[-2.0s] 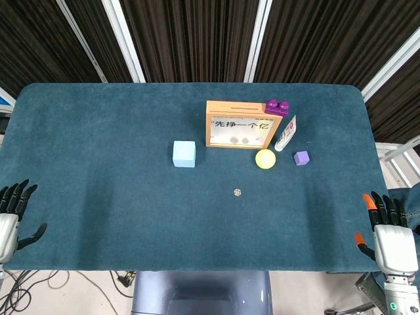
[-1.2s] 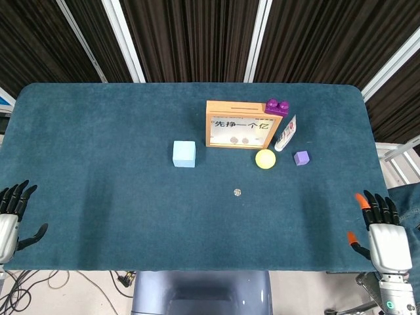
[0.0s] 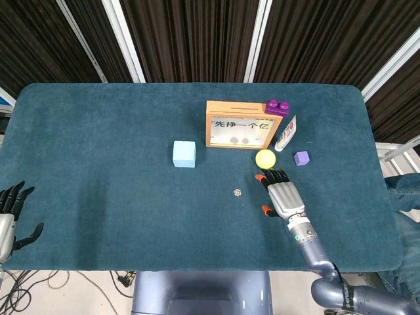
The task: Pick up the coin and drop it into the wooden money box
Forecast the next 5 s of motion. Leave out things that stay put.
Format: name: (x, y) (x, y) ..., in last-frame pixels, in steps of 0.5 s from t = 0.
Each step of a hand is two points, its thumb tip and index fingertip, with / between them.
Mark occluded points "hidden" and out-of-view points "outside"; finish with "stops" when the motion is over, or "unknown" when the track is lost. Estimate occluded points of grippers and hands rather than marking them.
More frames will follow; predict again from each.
small silver coin: (238, 192) (238, 192) (238, 192) (238, 192) (238, 192) (238, 192) (238, 192) (238, 196) (239, 199) (239, 200) (263, 172)
right robot hand: (263, 207)/(256, 176) (257, 205)/(249, 182) (246, 204)/(239, 183) (241, 203)/(236, 186) (239, 200)/(235, 188) (239, 201)/(235, 190) (240, 200)/(237, 191) (239, 200)/(237, 194) (239, 200)/(238, 197) (239, 201)/(239, 198) (262, 173)/(263, 170)

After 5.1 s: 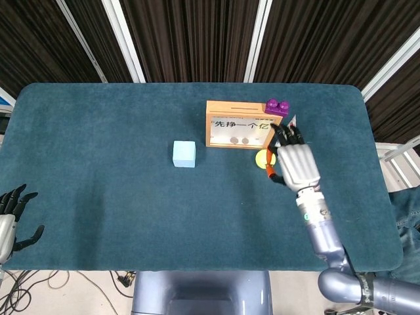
small silver coin: (269, 165) (264, 129) (255, 106) (250, 102) (245, 104) (241, 104) (242, 103) (243, 104) stops
right robot hand: (268, 166)/(269, 163) (263, 131)/(264, 127) (254, 108)/(255, 104) (250, 104)/(250, 100) (245, 106)/(245, 101) (241, 107)/(242, 102) (242, 105)/(242, 101) (244, 108)/(244, 102) stops

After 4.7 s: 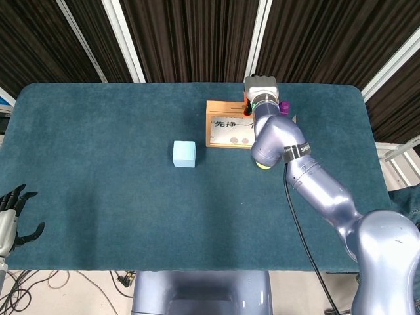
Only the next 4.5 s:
small silver coin: (245, 106) (245, 106) (246, 106) (245, 106) (245, 107) (247, 133) (252, 138) (255, 141) stops
right robot hand: (245, 110)/(245, 104) (245, 110)/(246, 104) (246, 109)/(247, 103) (246, 109)/(247, 103) (246, 109)/(246, 104) (247, 112)/(247, 106) (243, 105)/(240, 88) (255, 114)/(248, 87) (301, 161)/(296, 128) (341, 203)/(344, 169)

